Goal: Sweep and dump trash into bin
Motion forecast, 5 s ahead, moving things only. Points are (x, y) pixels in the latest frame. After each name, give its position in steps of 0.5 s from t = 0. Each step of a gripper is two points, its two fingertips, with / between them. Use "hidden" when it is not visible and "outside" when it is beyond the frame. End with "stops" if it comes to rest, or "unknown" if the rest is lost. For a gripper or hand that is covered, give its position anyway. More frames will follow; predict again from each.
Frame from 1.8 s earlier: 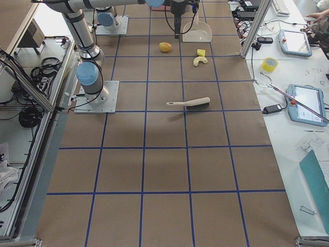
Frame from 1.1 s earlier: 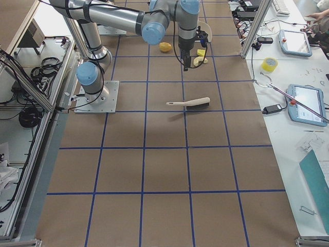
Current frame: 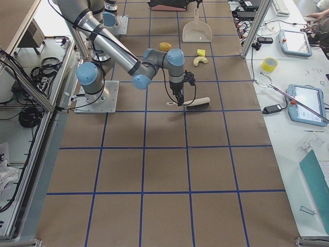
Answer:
beige hand brush: (192, 103) (192, 103) (192, 103) (193, 98) (195, 93) (196, 87) (195, 79) (193, 71) (190, 63) (190, 61) (191, 59)
robot's left gripper: (197, 9)/(186, 11) (200, 13)/(190, 14) (200, 16)/(189, 16) (200, 17)/(190, 18) (199, 19)/(192, 19) stops
robot's right gripper: (175, 95)/(180, 106) (175, 100)/(179, 111) (174, 102)/(177, 111) (174, 103)/(176, 109) (176, 104)/(177, 107) (178, 91)/(179, 94) (175, 73)/(176, 76) (174, 61)/(174, 64) (174, 60)/(174, 63) (174, 59)/(174, 62) (175, 56)/(174, 58)

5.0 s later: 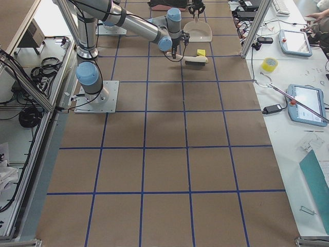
beige hand brush: (191, 59) (191, 55) (191, 50) (189, 42) (188, 35) (187, 30) (191, 31) (200, 37) (205, 42) (202, 40) (199, 39)
yellow sponge piece: (201, 52) (203, 50) (206, 47) (208, 44) (209, 42) (210, 41) (210, 41) (210, 40) (210, 40) (209, 37) (208, 36)
pale curved bread piece: (201, 59) (203, 55) (204, 51) (203, 46) (202, 40) (201, 38) stops
robot's right gripper: (175, 56)/(174, 59) (174, 50)/(174, 53) (175, 45)/(175, 47) (176, 38)/(176, 40) (174, 30)/(174, 33) (173, 24)/(172, 27) (175, 24)/(174, 27) (185, 34)/(186, 36) (192, 44)/(192, 46) (190, 40)/(190, 43) (185, 35)/(184, 38)

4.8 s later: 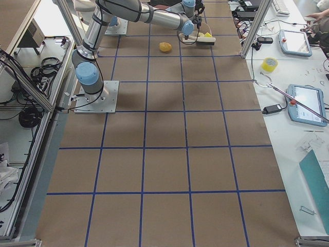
beige hand brush: (200, 40) (197, 37) (192, 39) (184, 45) (181, 47) (178, 48) (173, 48) (169, 48) (165, 46) (164, 45) (164, 42)
beige dustpan: (197, 30) (197, 30) (197, 30) (196, 30) (195, 26) (190, 25) (179, 27) (168, 29) (165, 31) stops
orange potato-like lump: (165, 47) (165, 47) (165, 47) (165, 47) (165, 47) (165, 47) (165, 47) (165, 47) (165, 46) (165, 43) (166, 39)
yellow sponge piece: (208, 36) (208, 37) (207, 38) (207, 37) (205, 33) (200, 31) (189, 33) (177, 36) (174, 38) stops
pale curved bread piece: (200, 36) (200, 36) (200, 36) (200, 36) (198, 32) (194, 30) (182, 32) (170, 34) stops
robot's left gripper: (197, 19)/(194, 19) (197, 19)/(194, 19) (197, 19)/(194, 19) (198, 19)/(194, 20) (197, 18)/(194, 18) (189, 15)/(186, 15) (178, 16)/(174, 16) (169, 18)/(166, 18) (167, 20)/(164, 20) stops
robot's right gripper: (186, 37)/(186, 39) (183, 33)/(183, 35) (177, 35)/(177, 37) (169, 41)/(169, 43) (167, 42)/(167, 44) (163, 43)/(163, 45) (159, 44)/(159, 47) (154, 43)/(154, 45) (151, 41)/(150, 44) (151, 40)/(150, 42) (150, 37)/(149, 40)

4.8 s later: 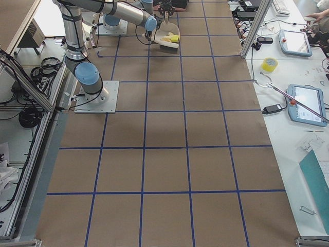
beige hand brush: (163, 44) (164, 39) (164, 35) (172, 38) (179, 41) (191, 56) (207, 79) (203, 98) (200, 103) (198, 104) (197, 104)
beige dustpan: (167, 31) (167, 31) (167, 31) (170, 26) (173, 22) (174, 13) (173, 2) hidden hidden hidden hidden
orange potato-like lump: (166, 41) (166, 35) (166, 28) hidden hidden hidden hidden hidden hidden hidden hidden
yellow sponge piece: (175, 39) (175, 37) (176, 35) (178, 30) (181, 26) hidden hidden hidden hidden hidden hidden
pale curved bread piece: (168, 36) (169, 34) (171, 33) (173, 28) (175, 24) hidden hidden hidden hidden hidden hidden
robot's left gripper: (168, 21)/(165, 21) (169, 21)/(165, 21) (169, 21)/(166, 21) (170, 21)/(166, 21) (173, 15)/(169, 15) outside outside outside outside outside outside
robot's right gripper: (150, 38)/(149, 41) (150, 34)/(149, 37) (151, 29)/(150, 31) (152, 28)/(151, 30) (160, 33)/(160, 36) (177, 49)/(177, 51) (189, 77)/(190, 80) (185, 97)/(185, 101) (181, 102)/(181, 105) (180, 102)/(180, 106) (182, 99)/(182, 107)

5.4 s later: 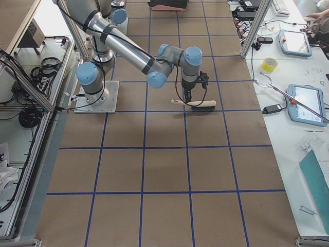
beige dustpan: hidden (195, 1) (197, 12) (199, 24) (198, 28) (197, 30) stops
robot's left gripper: outside outside outside (202, 13)/(198, 14) (200, 17)/(196, 17) (200, 19)/(196, 19) (202, 16)/(192, 16) (191, 5)/(180, 5) outside outside outside
robot's right gripper: (186, 94)/(187, 103) (188, 73)/(188, 83) (185, 51)/(185, 59) (181, 36)/(180, 45) (178, 33)/(177, 42) (177, 30)/(176, 40) stops

